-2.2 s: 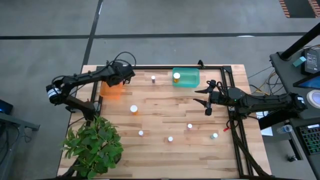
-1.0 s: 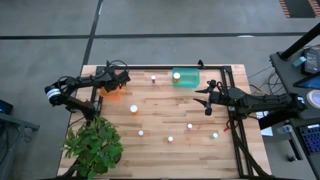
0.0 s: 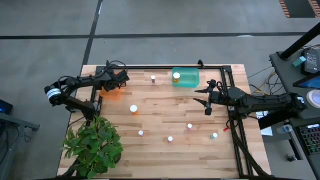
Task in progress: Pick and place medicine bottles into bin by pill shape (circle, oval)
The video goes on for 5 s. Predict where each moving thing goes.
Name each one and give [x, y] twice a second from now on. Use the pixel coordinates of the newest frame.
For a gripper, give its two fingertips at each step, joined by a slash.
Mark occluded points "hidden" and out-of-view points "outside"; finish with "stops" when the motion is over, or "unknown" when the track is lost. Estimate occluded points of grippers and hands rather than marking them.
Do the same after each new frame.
robot's left gripper: [109, 83]/[113, 83] [109, 83]/[112, 83] [109, 83]/[112, 83] [108, 83]/[113, 83] [106, 82]/[112, 82] [113, 78]/[120, 79] [124, 74]/[131, 75] [142, 67]/[148, 68] [148, 69]/[154, 71] [150, 72]/[155, 76] [151, 61]/[155, 67]
robot's right gripper: [193, 98]/[194, 92] [193, 98]/[194, 92] [193, 98]/[194, 92] [193, 98]/[194, 92] [193, 98]/[194, 92] [193, 98]/[194, 92] [194, 98]/[194, 92] [194, 98]/[194, 92] [193, 98]/[194, 92] [194, 95]/[195, 89] [184, 77]/[187, 73]

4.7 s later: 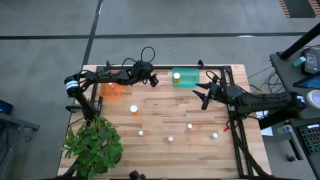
small dark bottle with white cap: hidden [154, 79] [154, 79] hidden hidden [162, 84] hidden hidden hidden hidden hidden
robot's left gripper: [152, 68]/[156, 73] [150, 60]/[154, 66] [144, 59]/[148, 65] [143, 59]/[147, 65] [143, 60]/[147, 66] [143, 59]/[147, 65] [143, 59]/[147, 65] [143, 59]/[147, 65] [143, 59]/[147, 65] [143, 59]/[147, 65] [147, 62]/[151, 68]
robot's right gripper: [193, 90]/[195, 85] [178, 70]/[182, 66] [161, 69]/[164, 65] [154, 72]/[157, 68] [151, 77]/[156, 72] [157, 84]/[158, 77] [158, 86]/[158, 80] [159, 87]/[159, 81] [160, 87]/[160, 83] [159, 84]/[159, 82] [165, 83]/[165, 80]

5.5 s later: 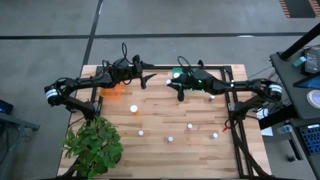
small dark bottle with white cap: [169, 83] [174, 85] [175, 87] stops
robot's left gripper: [155, 67]/[156, 74] [161, 78]/[161, 86] [172, 85]/[171, 92] [178, 88]/[177, 95] [179, 87]/[179, 93] [179, 88]/[179, 90] [178, 89]/[178, 91] stops
robot's right gripper: [168, 83]/[169, 81] [173, 85]/[174, 82] [173, 87]/[174, 84] [173, 87]/[174, 84] [174, 86]/[174, 83] [174, 86]/[174, 83] [173, 88]/[174, 83] [176, 89]/[177, 82] [176, 90]/[178, 83] [175, 90]/[176, 83] [175, 87]/[175, 85]

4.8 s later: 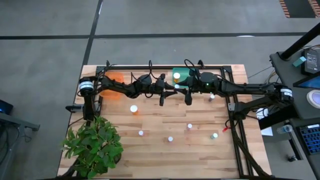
small dark bottle with white cap: [177, 88] [177, 87] [180, 83] [187, 76] [189, 75] [192, 73] [191, 70] [189, 66] [184, 69] [184, 69] [189, 71]
robot's left gripper: [177, 90]/[177, 93] [177, 88]/[177, 94] [174, 80]/[175, 87] [171, 72]/[172, 79] stops
robot's right gripper: [175, 88]/[175, 84] [175, 87]/[176, 84] [178, 83]/[180, 80] [187, 73]/[189, 71] [190, 71]/[192, 70] [190, 72]/[193, 70] [190, 72]/[193, 70] [186, 66]/[188, 64] [182, 69]/[184, 67] [182, 69]/[184, 67] [187, 70]/[189, 69]

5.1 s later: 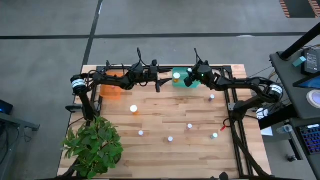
robot's left gripper: [171, 71]/[172, 78] [171, 71]/[172, 78] [171, 71]/[172, 78] [171, 71]/[172, 78] [171, 71]/[172, 78] [171, 71]/[172, 78] [171, 71]/[172, 78] [171, 71]/[172, 78] [174, 79]/[174, 86] [176, 86]/[176, 93] [177, 88]/[177, 94]
robot's right gripper: [187, 71]/[190, 69] [186, 73]/[188, 72] [186, 74]/[188, 73] [186, 74]/[188, 73] [186, 75]/[188, 73] [186, 76]/[189, 74] [185, 74]/[190, 71] [189, 69]/[193, 67] [187, 84]/[190, 80] [187, 90]/[189, 86] [187, 92]/[189, 88]

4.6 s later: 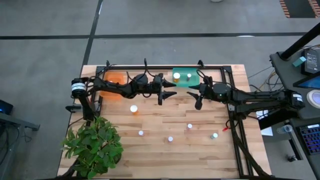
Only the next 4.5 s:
large amber bottle with white cap: [134, 110] [134, 110] [134, 110] [134, 110] [134, 110] hidden hidden hidden hidden [162, 100]
robot's left gripper: [176, 86]/[177, 93] [176, 94]/[177, 98] [148, 113]/[152, 117] [134, 112]/[141, 118] [130, 108]/[137, 115] [130, 107]/[137, 113] [130, 107]/[137, 113] [133, 107]/[137, 110] [140, 106]/[145, 109] [153, 98]/[157, 102]

